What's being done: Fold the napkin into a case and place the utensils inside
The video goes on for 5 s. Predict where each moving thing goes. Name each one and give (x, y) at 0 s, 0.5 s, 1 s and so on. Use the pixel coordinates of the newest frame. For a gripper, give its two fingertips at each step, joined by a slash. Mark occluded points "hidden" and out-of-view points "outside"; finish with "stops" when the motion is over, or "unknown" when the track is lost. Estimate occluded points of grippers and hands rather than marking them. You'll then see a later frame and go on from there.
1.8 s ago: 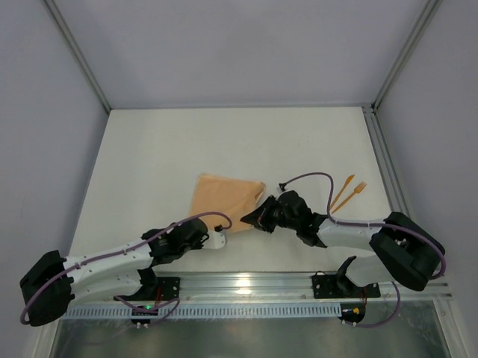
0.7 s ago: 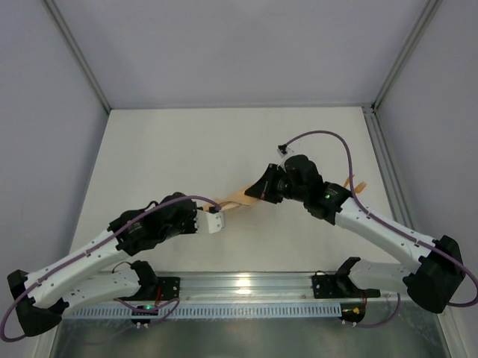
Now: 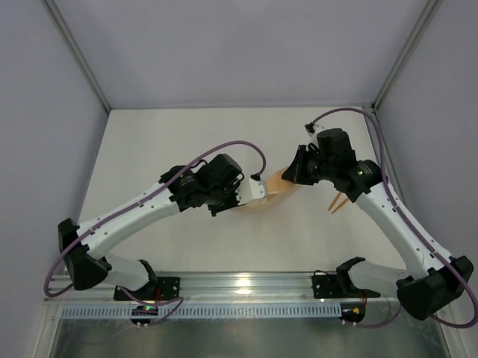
orange cloth napkin: (266, 194) (308, 189) (295, 199) (270, 198) (244, 177) (264, 179) (288, 182) (331, 187) (318, 179) (300, 176) (271, 189)
robot's left gripper: (228, 205)/(228, 205) (286, 208)/(286, 208) (283, 226)/(283, 226) (247, 215)/(247, 215) (221, 197)/(221, 197) (220, 198)/(225, 211) (212, 188)/(219, 202) (200, 181)/(208, 195) (186, 176)/(196, 189) (166, 175)/(178, 187) (153, 173)/(167, 185)
robot's right gripper: (283, 177)/(283, 177) (318, 168)/(318, 168) (302, 172)/(302, 172) (262, 172)/(262, 172) (258, 155)/(258, 155) (261, 159)/(261, 159) (306, 163)/(306, 163) (363, 160)/(363, 160) (355, 157)/(355, 157) (260, 191)/(260, 191) (243, 208)/(243, 208)

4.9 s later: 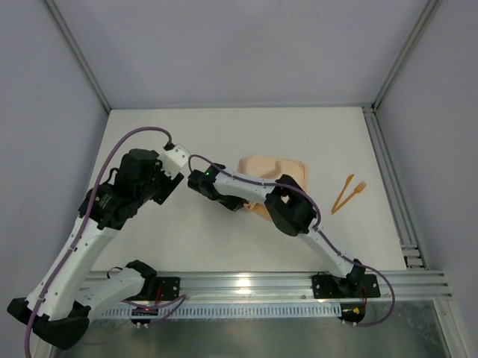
orange cloth napkin: (274, 186) (247, 213) (244, 217) (243, 217) (243, 217) (243, 217) (243, 217) (243, 220) (241, 226) (240, 227) (235, 214)
robot's left gripper: (154, 173)/(168, 185) (151, 172)/(165, 184) (148, 163)/(165, 174) (165, 177)/(172, 182) (208, 233)/(211, 249) (218, 236)/(220, 248) (213, 242)/(213, 242) (209, 231)/(209, 231) (200, 245)/(200, 245) (199, 245)/(199, 245) (199, 239)/(199, 239)
robot's right gripper: (246, 205)/(246, 205) (220, 237)/(229, 222) (205, 244)/(219, 223) (235, 237)/(251, 224) (279, 234)/(289, 234) (278, 237)/(284, 237) (281, 239)/(281, 239) (274, 241)/(274, 241) (264, 255)/(277, 254) (274, 221)/(285, 224) (269, 199)/(269, 199)

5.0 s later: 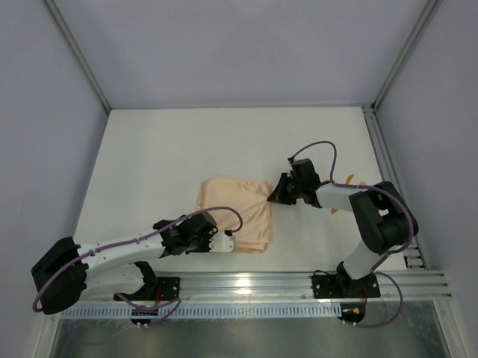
orange cloth napkin: (235, 214) (233, 198) (232, 189) (230, 190) (232, 195) (231, 201) (230, 199) (228, 197) (222, 202) (213, 208) (211, 210)
robot's left gripper: (199, 239)/(199, 239) (203, 214)/(203, 214) (203, 215)/(203, 215) (202, 216)/(202, 216) (198, 209)/(198, 209) (188, 215)/(188, 215) (187, 209)/(187, 209) (183, 202)/(183, 202) (183, 183)/(182, 197) (165, 180)/(169, 195) (169, 180)/(179, 186)
robot's right gripper: (269, 199)/(269, 199) (255, 156)/(266, 159) (265, 201)/(277, 203) (267, 202)/(268, 202) (256, 213)/(256, 213) (255, 233)/(257, 233) (263, 193)/(277, 193) (256, 180)/(267, 178) (258, 198)/(260, 198) (242, 223)/(247, 223) (242, 174)/(251, 173)

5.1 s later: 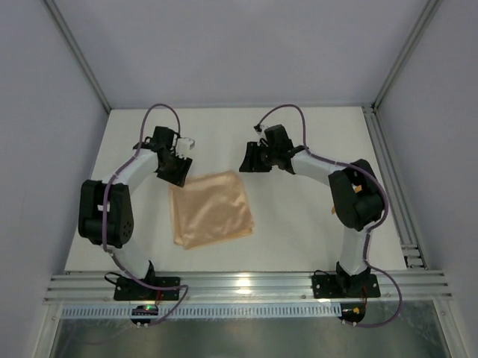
robot's left gripper: (174, 182)/(183, 186) (179, 185)/(181, 186) (178, 178)/(178, 178) (177, 179)/(182, 182) (184, 233)/(190, 249) (185, 234)/(187, 244) (189, 231)/(190, 235) (186, 235)/(186, 235) (179, 238)/(179, 238) (171, 232)/(170, 257) (174, 229)/(164, 253)
robot's right gripper: (240, 171)/(248, 171) (235, 178)/(242, 178) (235, 177)/(235, 177) (238, 178)/(248, 180) (246, 217)/(257, 216) (247, 219)/(252, 219) (247, 219)/(250, 219) (248, 220)/(254, 218) (244, 219)/(251, 212) (242, 221)/(248, 210) (244, 227)/(249, 216)

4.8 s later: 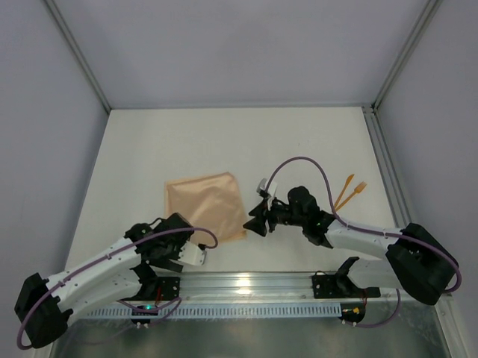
orange cloth napkin: (205, 210) (208, 207) (212, 203) (210, 204) (210, 201) (212, 202) (216, 216) (220, 226) (220, 225) stops
robot's left gripper: (169, 229)/(162, 255) (179, 228)/(172, 241) (186, 229)/(186, 229) (186, 226)/(186, 226) (186, 227)/(186, 227) (185, 226)/(185, 226) (183, 244)/(183, 244) (180, 248)/(180, 248) (180, 225)/(181, 247) (184, 229)/(186, 253) (188, 231)/(188, 231)
robot's right gripper: (243, 225)/(248, 214) (244, 227)/(248, 216) (244, 225)/(248, 208) (244, 239)/(241, 219) (237, 229)/(235, 215) (240, 226)/(240, 225) (241, 250)/(241, 250) (240, 249)/(240, 249) (242, 244)/(242, 244) stops

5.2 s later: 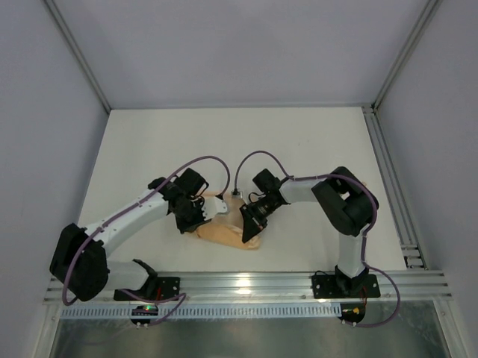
robot's left gripper: (193, 231)/(193, 231) (190, 229)/(191, 230) (191, 224)/(193, 227) (195, 221)/(195, 221) (201, 215)/(201, 216) (202, 212)/(202, 213) (201, 208)/(209, 215) (203, 199)/(212, 204) (204, 208)/(211, 218) (207, 213)/(208, 214) (206, 214)/(206, 214)
robot's right gripper: (243, 241)/(243, 241) (245, 229)/(250, 224) (227, 217)/(234, 209) (225, 227)/(232, 219) (222, 226)/(226, 221) (222, 225)/(224, 223) (223, 227)/(223, 227) (223, 229)/(223, 229) (223, 230)/(223, 230) (220, 226)/(220, 226) (230, 196)/(237, 190)

